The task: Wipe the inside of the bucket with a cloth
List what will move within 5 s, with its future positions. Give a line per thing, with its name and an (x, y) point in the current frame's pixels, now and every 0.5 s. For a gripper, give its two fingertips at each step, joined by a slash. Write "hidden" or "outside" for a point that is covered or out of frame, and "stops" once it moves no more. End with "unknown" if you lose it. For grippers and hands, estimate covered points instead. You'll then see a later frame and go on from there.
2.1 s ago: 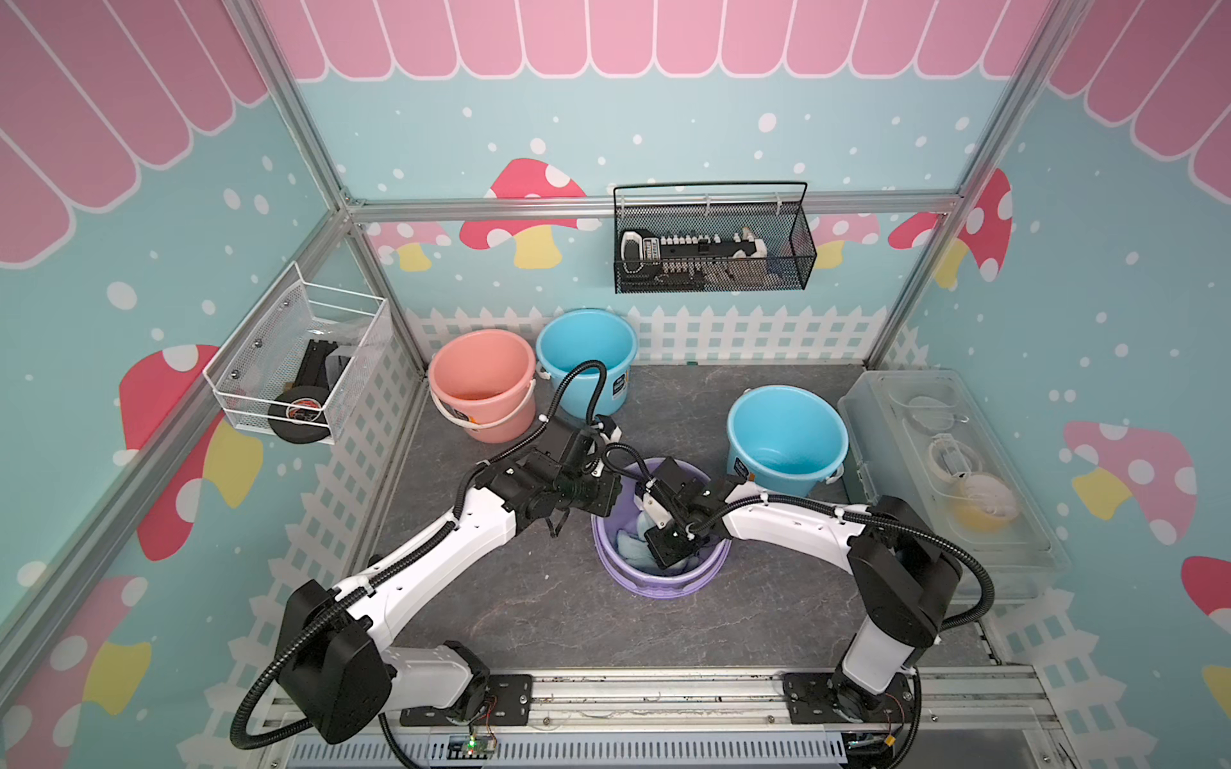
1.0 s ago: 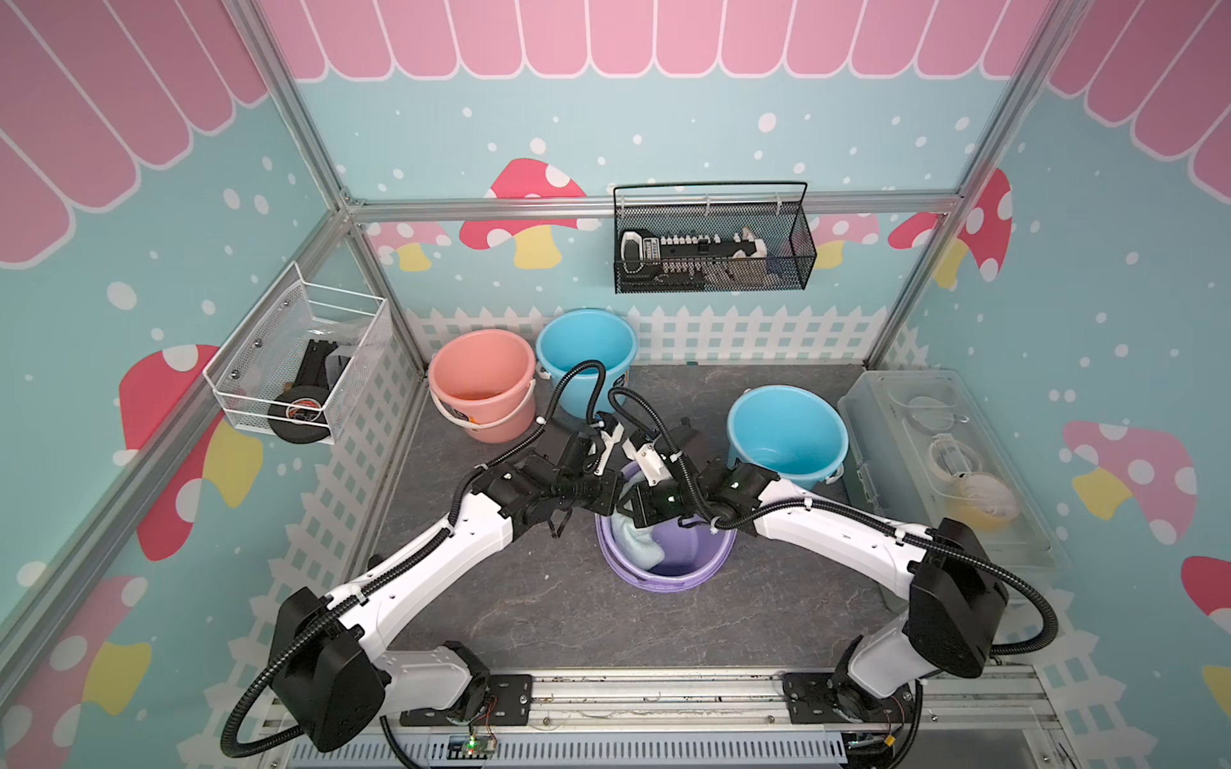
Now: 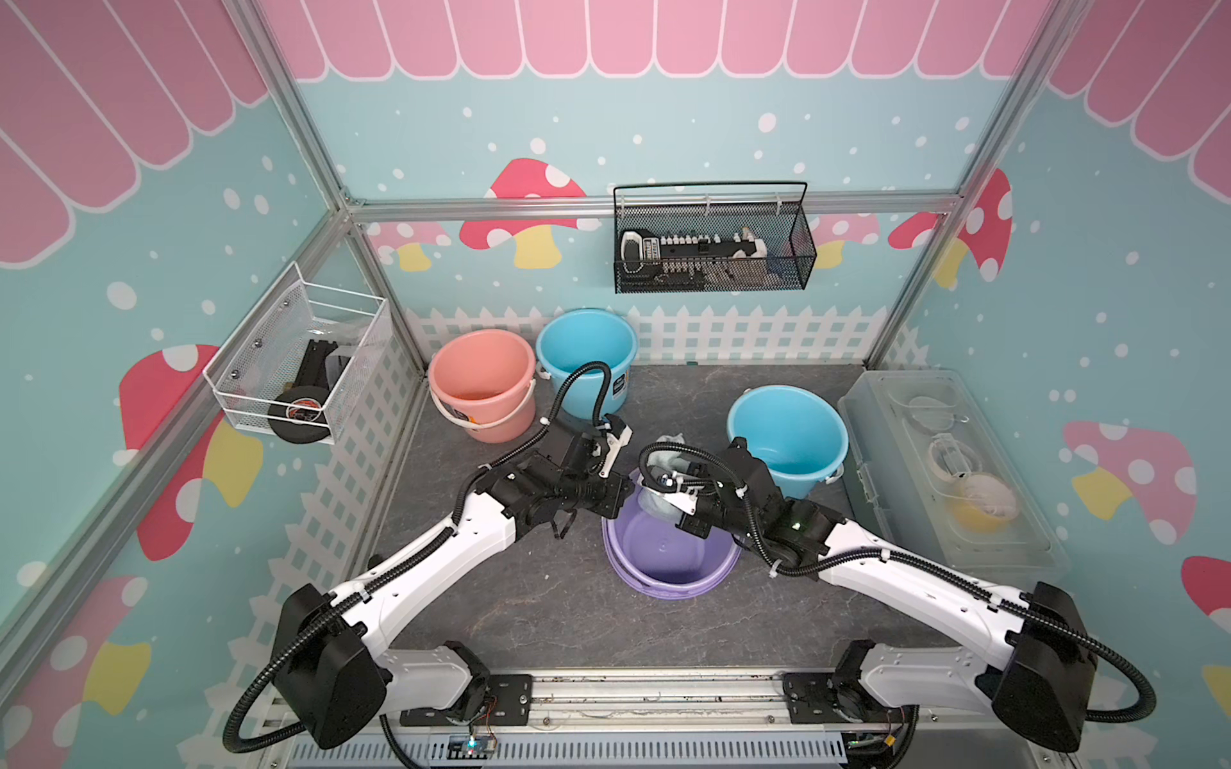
purple bucket: (671, 533) (681, 540) (684, 547) (687, 554) stops
pale green cloth: (665, 494) (667, 483) (669, 508) (671, 532) (673, 526) (689, 541) (702, 558) (672, 575) (672, 533) (689, 530) (710, 575)
robot's left gripper: (631, 489)/(632, 489) (642, 495)/(643, 495) (650, 502)/(651, 503) stops
robot's right gripper: (660, 485)/(660, 484) (667, 480)/(667, 479) (668, 517)/(668, 516) (667, 520)/(667, 519) (670, 507)/(670, 506) (689, 499)/(688, 499) (718, 559)/(717, 558) (654, 590)/(654, 589) (658, 513)/(657, 512) (711, 514)/(710, 513) (722, 582)/(722, 581)

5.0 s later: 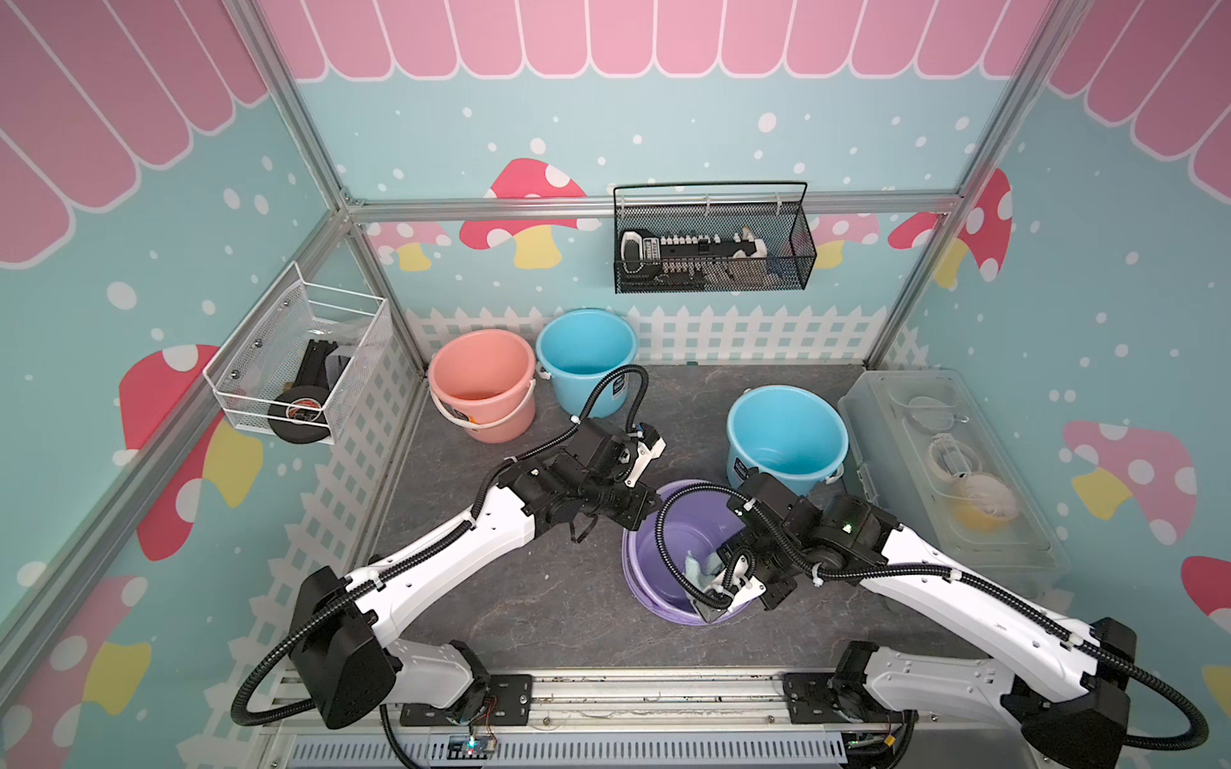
purple bucket: (692, 554) (716, 550) (754, 525) (766, 483) (709, 445) (678, 411) (685, 388) stops
plain blue bucket: (787, 448) (787, 448) (791, 438) (793, 408) stops
pale green cloth: (710, 575) (683, 527) (737, 442) (760, 434) (771, 421) (780, 413) (785, 413) (772, 412) (741, 413) (721, 419) (726, 417)
robot's left gripper: (657, 504)/(658, 504) (677, 502)/(678, 502) (716, 475)/(717, 476) (724, 441)/(726, 441) (656, 419)/(657, 419) (639, 384)/(640, 384) (633, 367)/(646, 360) (634, 360)/(651, 352) (569, 345)/(586, 337) (555, 384)/(571, 365) (567, 380)/(577, 365)
robot's right gripper: (722, 582)/(722, 581) (691, 525)/(691, 524) (743, 448)/(743, 447) (764, 441)/(764, 440) (779, 427)/(780, 426) (783, 417)/(783, 416) (788, 420)/(789, 419) (783, 416)/(783, 415) (751, 411)/(751, 410) stops

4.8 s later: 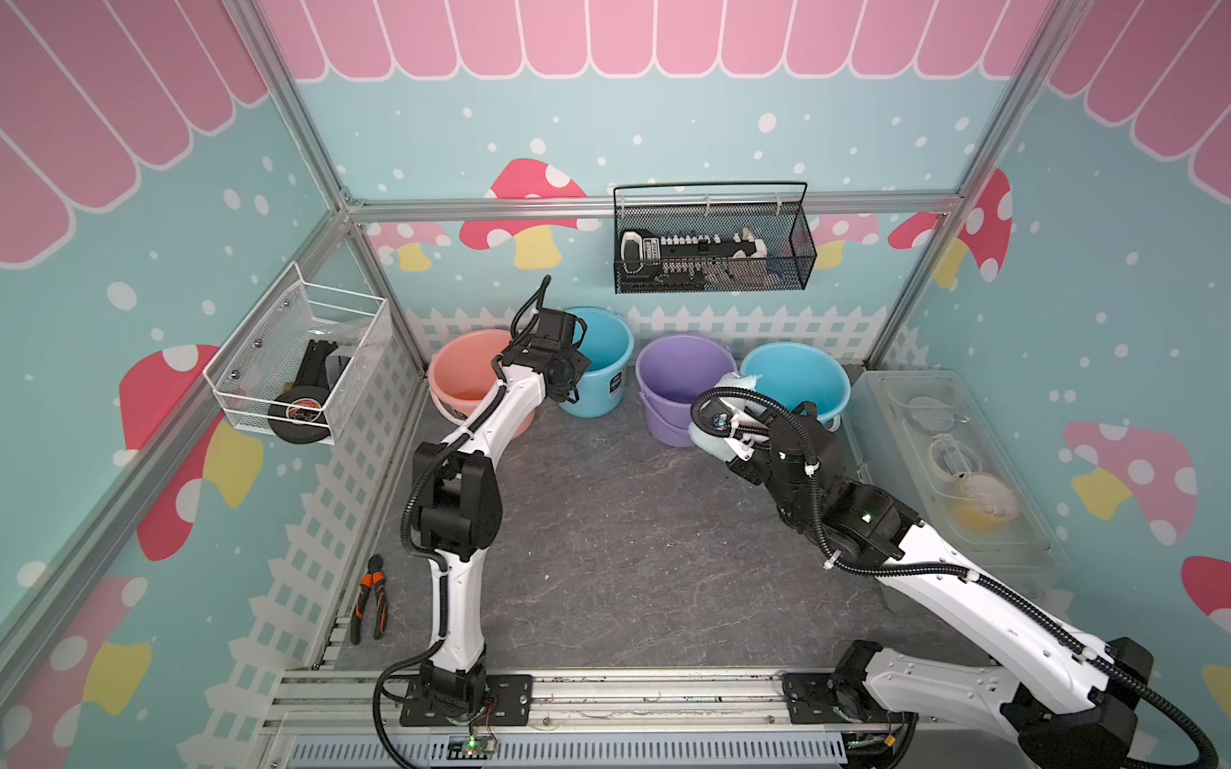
purple bucket: (687, 388) (687, 392) (685, 398) (685, 405) (685, 414) (685, 418) (686, 413) (683, 400) stops
blue bucket with label: (585, 361) (592, 360) (585, 371) (589, 404) (596, 441) (620, 474) (665, 490) (671, 491) (656, 513) stops
pale green cloth: (721, 419) (733, 413) (731, 413) (728, 412) (728, 410) (730, 407) (735, 402) (722, 413) (706, 432) (706, 438) (708, 445)
robot's left gripper: (564, 382)/(577, 363) (567, 378)/(571, 372) (550, 386)/(552, 383) (540, 403)/(543, 400) (532, 442)/(535, 440) (577, 471)/(581, 470) (614, 475)/(618, 474) (625, 470)/(629, 469) (587, 501)/(601, 500) stops

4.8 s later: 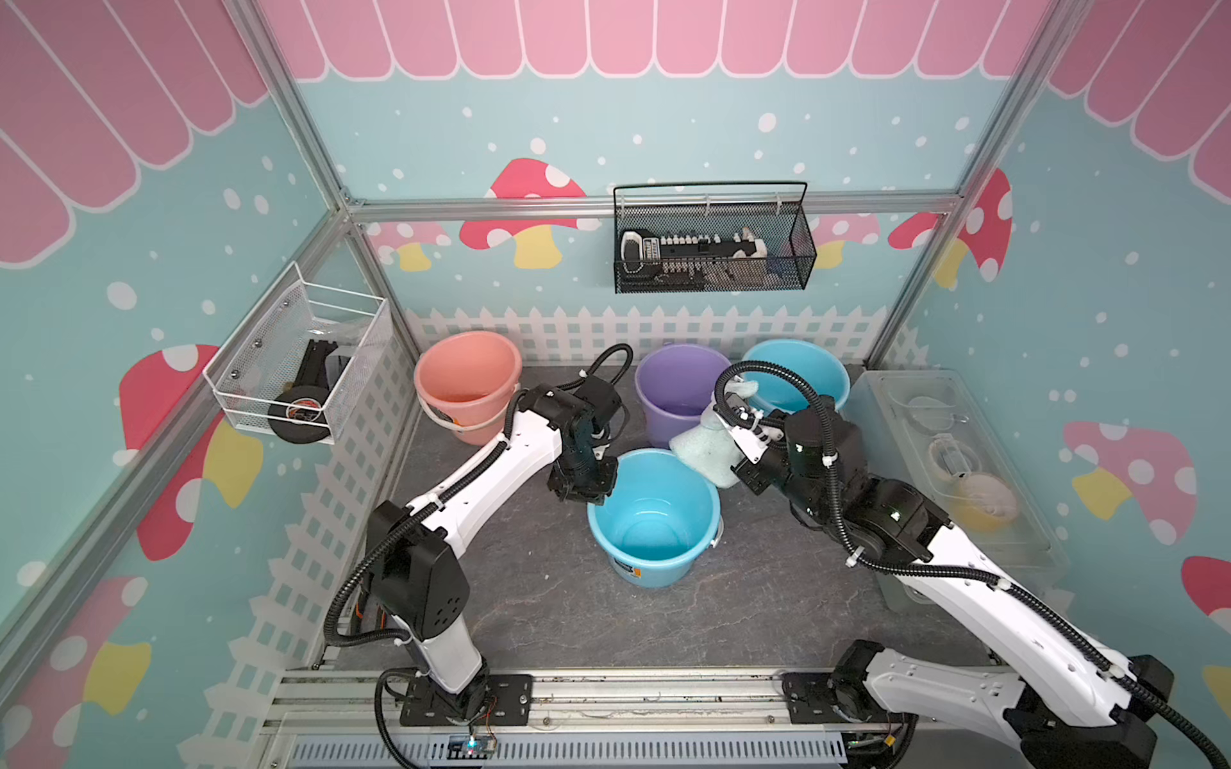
pale green cloth: (710, 444) (707, 446) (681, 469) (655, 501) (653, 511) (646, 517) (641, 517) (651, 532) (665, 558) (654, 554) (645, 543)
robot's right gripper: (731, 423)/(732, 422) (731, 423)/(732, 422) (692, 450)/(693, 449) (661, 489)/(661, 488) (647, 512)/(647, 511) (642, 498)/(641, 498) (636, 472)/(635, 472) (661, 495)/(660, 495) (665, 557)/(664, 556) (631, 544)/(630, 543) (642, 501)/(641, 500)

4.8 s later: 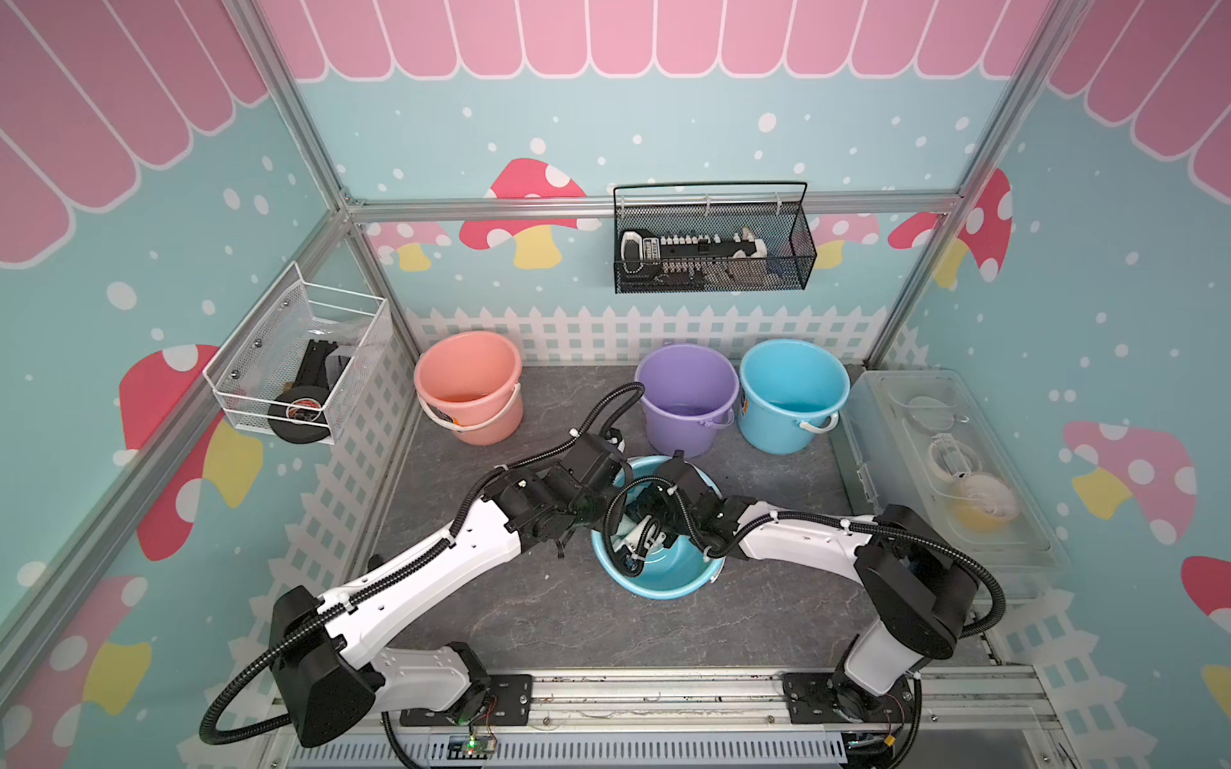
pale green cloth: (640, 536) (652, 552) (663, 568) (655, 564) (635, 547) (634, 534) (649, 503) (650, 488) (639, 506) (643, 541) (655, 525)
robot's right gripper: (629, 510)/(628, 510) (662, 502)/(661, 501) (673, 547)/(673, 547) (639, 571)/(638, 570) (616, 519)/(616, 518) (639, 510)/(638, 510) (653, 492)/(652, 491) (643, 466)/(642, 466) (633, 493)/(632, 492) (636, 524)/(635, 523) (651, 511)/(650, 510)

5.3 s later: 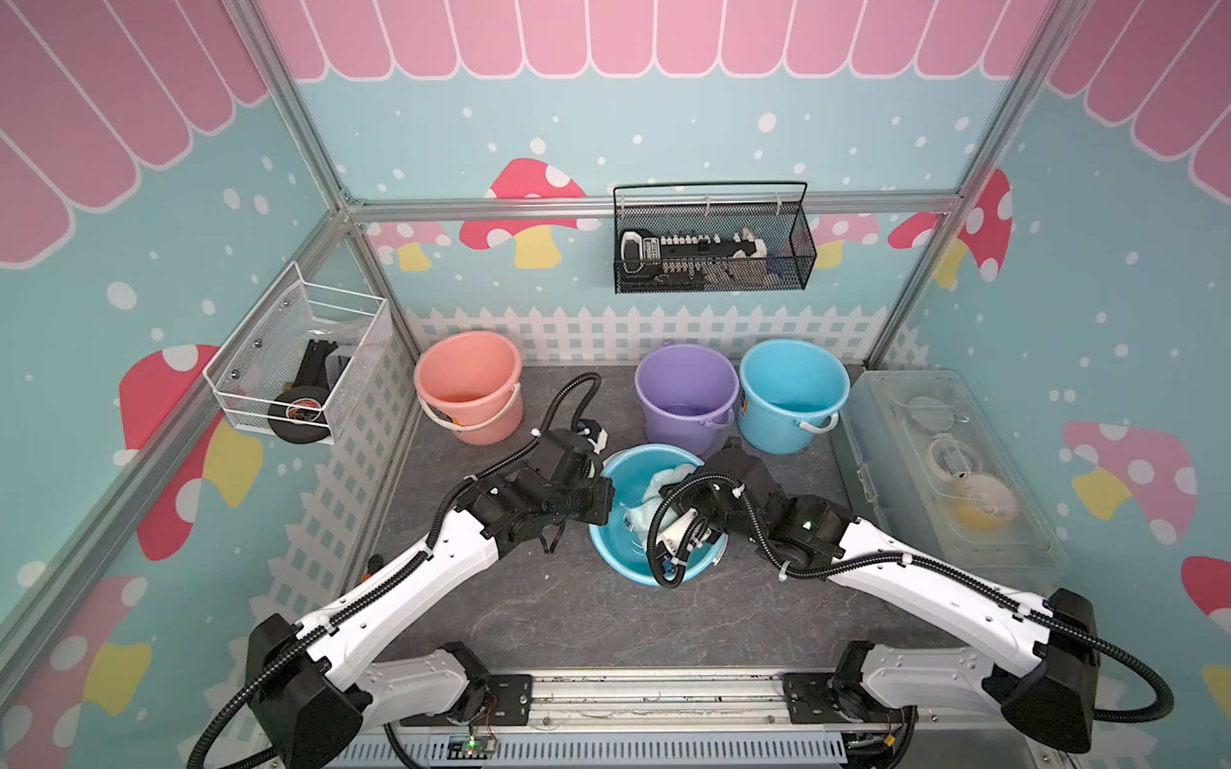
pale green cloth: (664, 504) (656, 513) (650, 538) (650, 536) (653, 525) (661, 526) (648, 527) (638, 527) stops
robot's right gripper: (666, 491)/(665, 490) (669, 476)/(668, 475) (653, 503)/(652, 502) (650, 516)/(649, 516) (668, 494)/(667, 493) (691, 498)/(691, 498) (668, 541)/(669, 540) (650, 543)/(650, 542) (640, 548)/(641, 547) (637, 569)/(637, 568) (629, 545)/(630, 545)

